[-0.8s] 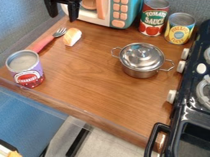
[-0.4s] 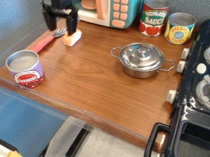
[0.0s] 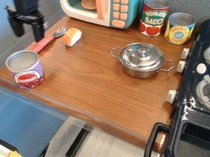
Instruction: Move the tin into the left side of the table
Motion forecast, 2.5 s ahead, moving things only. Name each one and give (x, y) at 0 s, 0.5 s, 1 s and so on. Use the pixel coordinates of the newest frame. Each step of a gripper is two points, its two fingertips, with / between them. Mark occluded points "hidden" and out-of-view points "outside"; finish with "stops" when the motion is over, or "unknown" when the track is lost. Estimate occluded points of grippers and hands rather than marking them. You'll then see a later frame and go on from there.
purple cherries tin: (26, 69) (30, 71) (35, 73) (50, 78) (86, 90) (120, 103)
black robot gripper: (20, 36)/(39, 42) (12, 46)/(29, 53) (4, 57)/(20, 65) (7, 65)/(26, 74) (42, 75)/(62, 86) (75, 85)/(96, 97)

